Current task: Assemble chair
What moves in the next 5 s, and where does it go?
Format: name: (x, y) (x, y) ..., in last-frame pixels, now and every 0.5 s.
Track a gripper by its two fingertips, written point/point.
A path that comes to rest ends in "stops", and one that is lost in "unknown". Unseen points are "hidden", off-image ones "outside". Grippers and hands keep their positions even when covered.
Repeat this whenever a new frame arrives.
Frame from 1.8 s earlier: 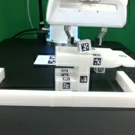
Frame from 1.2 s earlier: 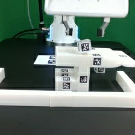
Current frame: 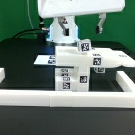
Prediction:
gripper: (69, 35)/(95, 33) (67, 43)/(92, 41) (70, 45)/(95, 44) (79, 45)/(90, 45) (78, 45)/(89, 45) (78, 45)/(88, 46) (76, 46)/(84, 46) (74, 45)/(86, 46) (70, 46)/(90, 46) (71, 46)/(97, 46) (70, 46)/(96, 46)

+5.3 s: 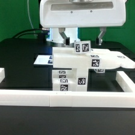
gripper: (70, 45)/(95, 44) (70, 45)/(96, 45) (70, 47)/(93, 45) (74, 46)/(87, 45) (76, 46)/(85, 45) (75, 46)/(86, 46) (74, 45)/(85, 46) (76, 46)/(84, 47) (70, 45)/(92, 48) (67, 45)/(93, 47) (71, 46)/(96, 46)

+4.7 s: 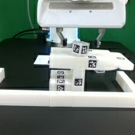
white cube nut with marker tags: (81, 49) (81, 49) (81, 49) (79, 49) (80, 49) (78, 49) (77, 49) (77, 49) (78, 49) stops
gripper: (68, 46)/(94, 46) (70, 47)/(95, 46) (70, 47)/(92, 46) (74, 47)/(84, 46) (74, 47)/(85, 47) (73, 46)/(85, 47) (71, 47)/(81, 47) (71, 46)/(80, 48) (66, 46)/(90, 48) (65, 47)/(91, 47) (67, 47)/(94, 47)

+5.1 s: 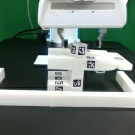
white cube nut with marker tags: (79, 49) (79, 49) (78, 49) (78, 50) (76, 50) stops
gripper: (68, 47)/(94, 46) (68, 48)/(93, 48) (65, 49)/(86, 47) (70, 49)/(81, 47) (70, 48)/(81, 48) (69, 48)/(81, 49) (71, 47)/(81, 50) (73, 48)/(79, 50) (73, 47)/(80, 52) (68, 47)/(87, 51) (62, 50)/(87, 51)

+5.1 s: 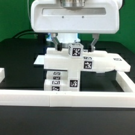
white cube nut with marker tags: (76, 50) (75, 50) (74, 50) (74, 50) stops
gripper: (62, 50)/(88, 51) (61, 51)/(87, 51) (68, 51)/(79, 51) (68, 51)/(79, 52) (71, 50)/(78, 53) (72, 51)/(76, 53) (75, 52)/(75, 54) (72, 52)/(78, 56) (64, 53)/(82, 57) (60, 53)/(85, 56) (67, 54)/(78, 55)

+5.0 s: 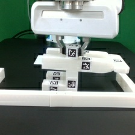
white cube nut with marker tags: (73, 51) (72, 51) (72, 52) (75, 52) (76, 52) (76, 52) (76, 52) (76, 52) (76, 52) (76, 52) (75, 52)
gripper: (67, 54)/(78, 55) (67, 54)/(77, 55) (67, 54)/(74, 55) (71, 54)/(75, 56) (70, 51)/(86, 55) (67, 52)/(89, 55) (65, 53)/(92, 53) (63, 54)/(91, 54) (65, 50)/(92, 49) (62, 52)/(88, 50) (68, 52)/(80, 51)

